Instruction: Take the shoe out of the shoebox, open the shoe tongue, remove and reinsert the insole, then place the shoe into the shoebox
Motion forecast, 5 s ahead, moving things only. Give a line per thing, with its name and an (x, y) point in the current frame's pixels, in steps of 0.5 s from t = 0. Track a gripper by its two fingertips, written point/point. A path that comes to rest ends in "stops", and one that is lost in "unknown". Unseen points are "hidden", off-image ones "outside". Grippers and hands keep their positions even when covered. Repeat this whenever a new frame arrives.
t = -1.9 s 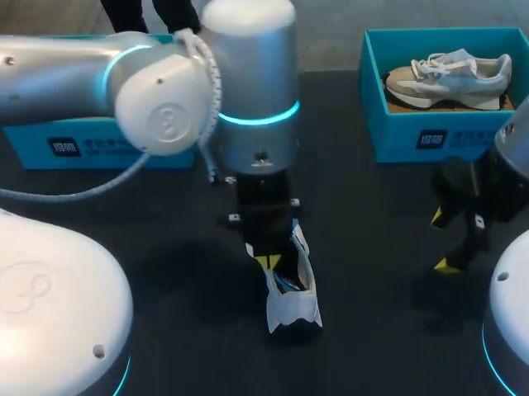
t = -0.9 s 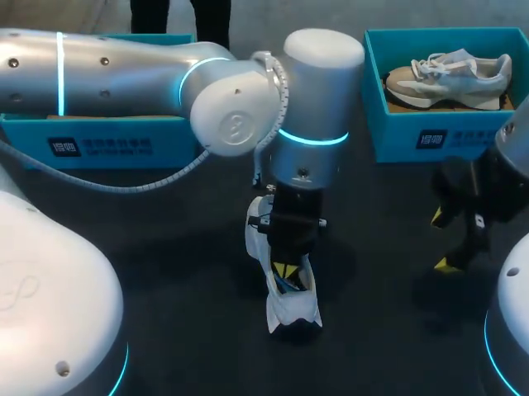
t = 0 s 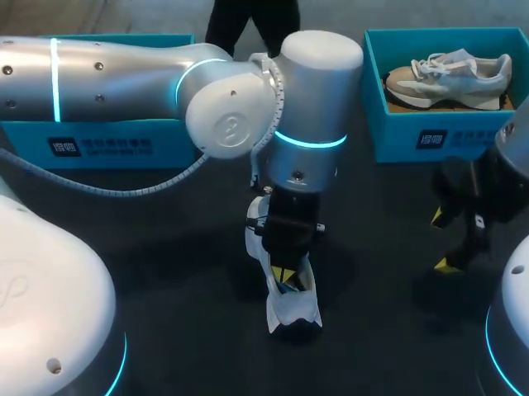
robot's left gripper: (282, 278)/(281, 277) (277, 284)/(276, 284) (280, 289)/(279, 289) (283, 297)/(282, 297) (291, 283)/(290, 283) (291, 284)/(290, 284) (294, 300)/(293, 300) (296, 290)/(296, 290) (287, 299)/(286, 299) (297, 294)/(297, 294) (292, 273)/(292, 273)

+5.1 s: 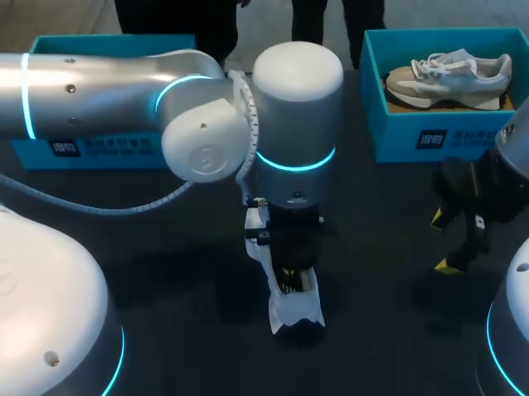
robot's left gripper: (289, 268)/(288, 268) (288, 263)/(287, 263) (299, 260)/(279, 262) (305, 255)/(262, 261) (301, 245)/(255, 253) (296, 228)/(250, 236) (284, 191)/(239, 202) (268, 181)/(243, 186) (271, 191)/(257, 195) (283, 214)/(269, 218) (282, 232)/(268, 235)

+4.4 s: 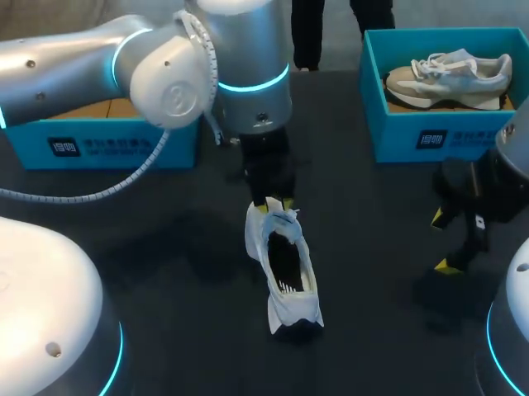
robot's left gripper: (282, 210)/(268, 213) (281, 226)/(267, 230) (289, 245)/(276, 248) (289, 241)/(276, 244) (295, 241)/(282, 243) (288, 241)/(252, 249) (295, 233)/(246, 248) (299, 264)/(261, 295) (299, 272)/(286, 314) (283, 279)/(292, 324) (293, 289)/(304, 334)

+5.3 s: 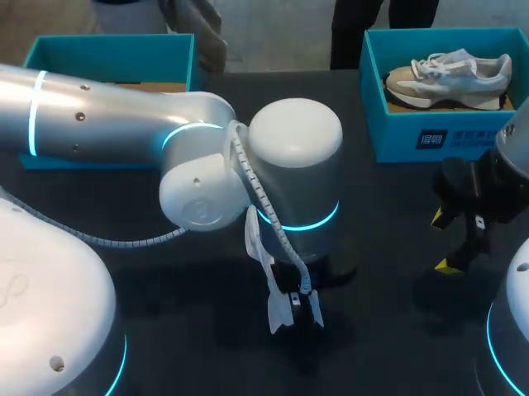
white sneaker with black logo: (285, 266) (285, 266) (290, 261) (295, 255) (275, 218) (246, 176) (195, 109) (145, 43) (103, 26) (94, 23) (74, 14)
robot's left gripper: (294, 290)/(304, 334) (298, 299)/(307, 342) (304, 312)/(309, 334) (307, 316)/(309, 325) (292, 293)/(294, 301) (246, 231)/(246, 238) (192, 157)/(190, 164) (127, 84)/(126, 90) (94, 61)/(94, 65) (80, 58)/(79, 63) (54, 46)/(54, 50)

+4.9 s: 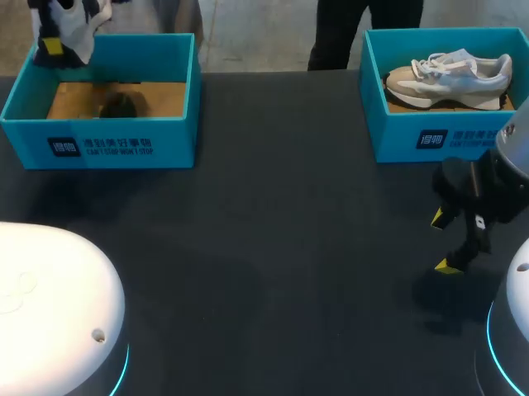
white sneaker with black logo: (74, 14) (75, 15) (76, 16) (78, 17) (78, 21) (77, 27) (78, 33) (79, 38) (85, 43) (96, 53) (103, 66)
robot's left gripper: (56, 47)/(56, 52) (49, 39)/(48, 42) (31, 39)/(26, 43) (27, 44)/(20, 48) (24, 48)/(16, 52) (14, 46)/(5, 49) (6, 45)/outside (3, 47)/outside (17, 51)/(8, 51) (34, 60)/(26, 61) (43, 74)/(35, 75)

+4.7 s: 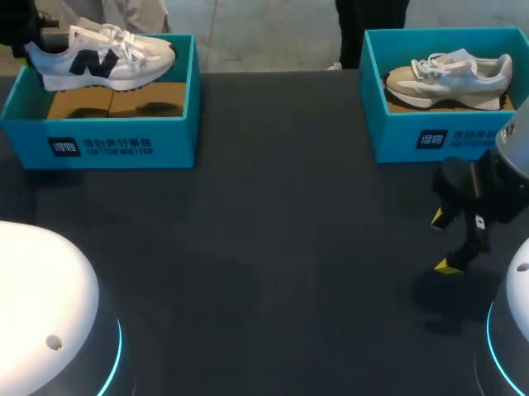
white sneaker with black logo: (101, 58) (105, 72) (108, 86) (110, 99) (111, 110) (111, 117) (111, 117) (113, 114) stops
robot's left gripper: (39, 65)/(30, 66) (46, 81)/(37, 81) (46, 94)/(37, 94) (47, 107)/(38, 107) (48, 120)/(40, 120) (52, 127)/(44, 127) (53, 128)/(45, 128) (54, 124)/(46, 124) (59, 130)/(51, 130) (66, 130)/(37, 130) (68, 108)/(29, 110)

